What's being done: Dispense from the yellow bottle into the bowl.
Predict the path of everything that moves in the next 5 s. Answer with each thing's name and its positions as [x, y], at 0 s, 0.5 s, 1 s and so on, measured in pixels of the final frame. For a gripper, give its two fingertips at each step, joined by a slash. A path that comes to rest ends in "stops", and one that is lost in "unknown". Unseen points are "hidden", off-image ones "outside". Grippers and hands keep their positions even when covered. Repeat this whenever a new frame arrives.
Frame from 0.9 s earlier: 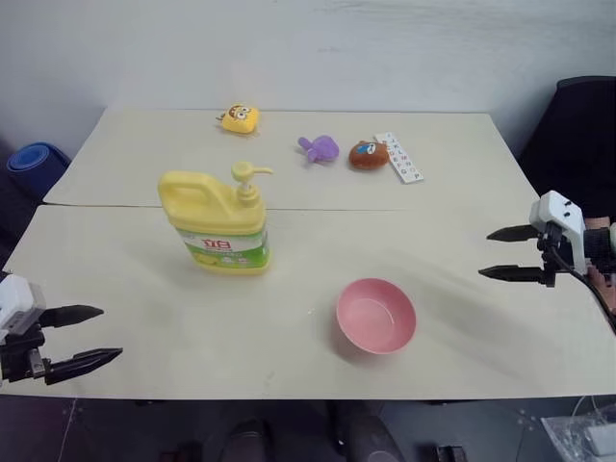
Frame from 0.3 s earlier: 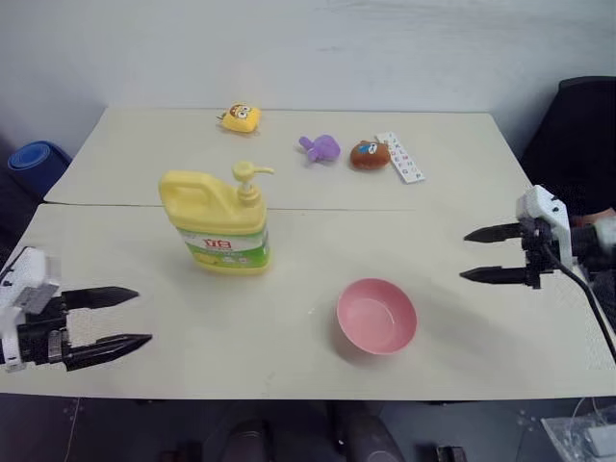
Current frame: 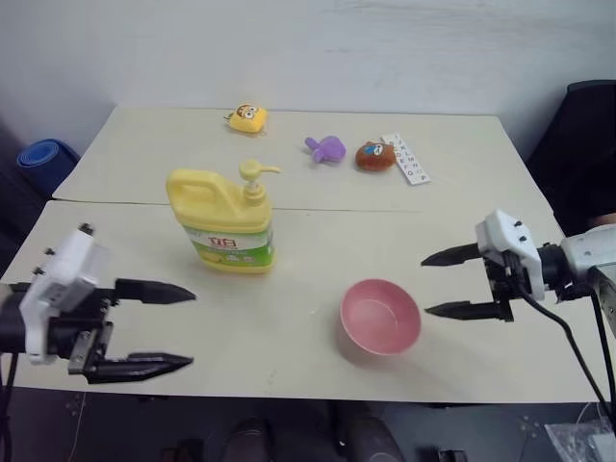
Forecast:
pink bowl: [376, 316] [376, 316] [377, 312] [377, 308] [368, 279] [334, 227] [299, 176] [295, 175] [292, 170] stops
left gripper: [196, 297]/[194, 360] [218, 306]/[210, 371] [231, 298]/[224, 362] [235, 282]/[231, 343] [233, 242]/[233, 295] [234, 196]/[234, 224] [235, 150]/[235, 153] [241, 154]/[241, 157] [253, 152]/[253, 154] [257, 153]/[257, 156] [262, 159]/[262, 161]
right gripper: [421, 264]/[423, 310] [390, 316]/[394, 355] [371, 339]/[372, 358] [368, 336]/[365, 345] [367, 304]/[362, 315] [336, 251]/[331, 264] [304, 198]/[301, 214] [301, 196]/[298, 213] stops

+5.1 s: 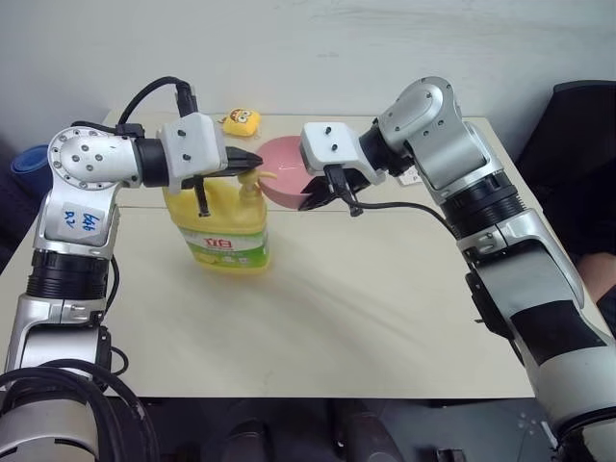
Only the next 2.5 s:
pink bowl: [292, 172] [297, 176] [321, 207] [345, 247] [351, 249] [355, 250]
left gripper: [263, 160]/[263, 162] [232, 126]/[240, 145] [184, 145]/[198, 197] [157, 244]/[167, 305] [113, 258]/[129, 308] [87, 266]/[106, 310]
right gripper: [300, 193]/[297, 210] [308, 197]/[304, 214] [327, 229]/[322, 243] [364, 255]/[360, 270] [421, 219]/[418, 248] [455, 198]/[453, 235]

